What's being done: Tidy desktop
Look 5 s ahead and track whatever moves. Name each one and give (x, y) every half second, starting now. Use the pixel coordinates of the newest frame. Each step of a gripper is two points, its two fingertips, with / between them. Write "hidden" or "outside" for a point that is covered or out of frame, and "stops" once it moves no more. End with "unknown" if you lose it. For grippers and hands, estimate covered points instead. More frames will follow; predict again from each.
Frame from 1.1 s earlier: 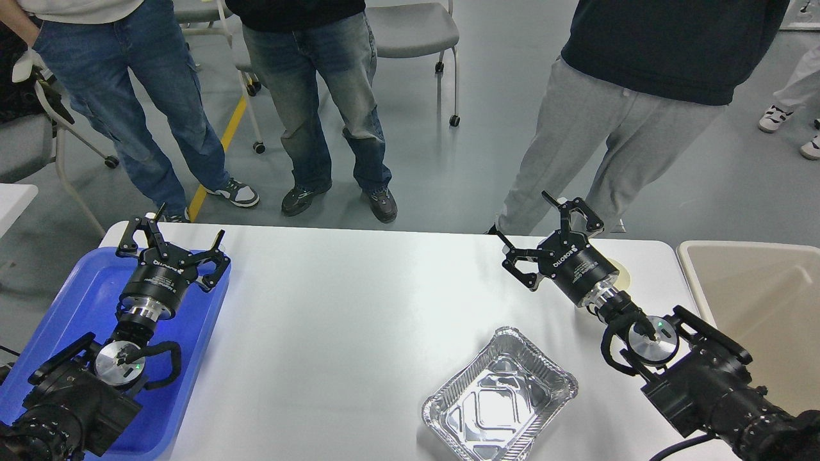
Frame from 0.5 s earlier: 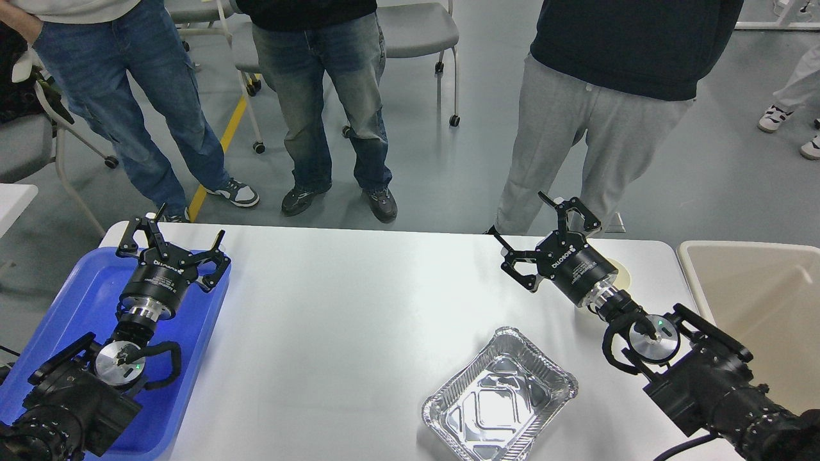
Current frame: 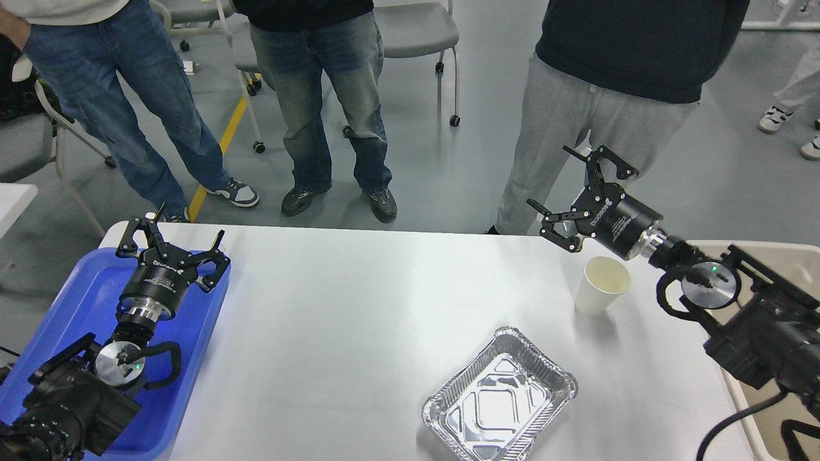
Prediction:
white paper cup: (602, 286) (602, 286) (602, 286) (602, 286) (602, 286) (602, 286) (601, 286) (601, 286) (617, 261) (665, 205) (738, 143)
robot's right gripper: (574, 138)/(541, 188) (582, 108)/(575, 166) (593, 180)/(631, 207) (602, 239)/(649, 248) (599, 261)/(645, 268) (598, 264)/(642, 271) (610, 273)/(612, 274) (610, 275)/(610, 275) (625, 246)/(625, 246) (688, 179)/(688, 179) (801, 117)/(801, 117)

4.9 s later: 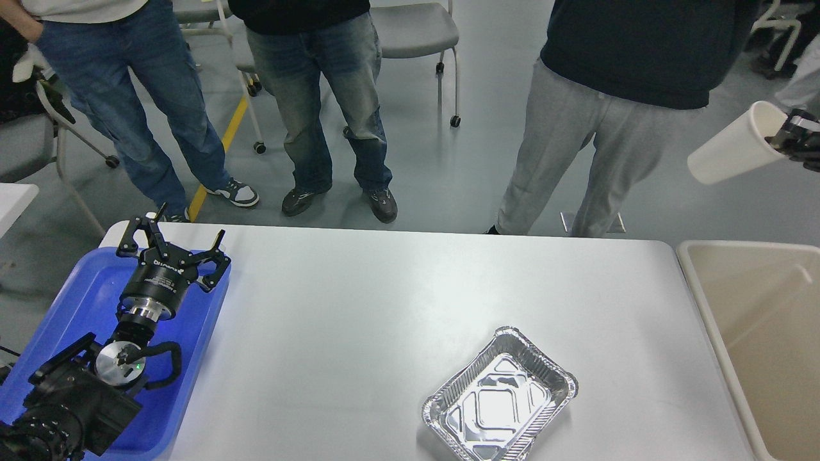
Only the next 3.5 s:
white paper cup: (738, 143) hidden (817, 238) (803, 285) (802, 307) hidden hidden hidden
robot's right gripper: (782, 122)/(782, 122) outside outside outside outside outside (813, 253)/(772, 293) (678, 123)/(636, 167)

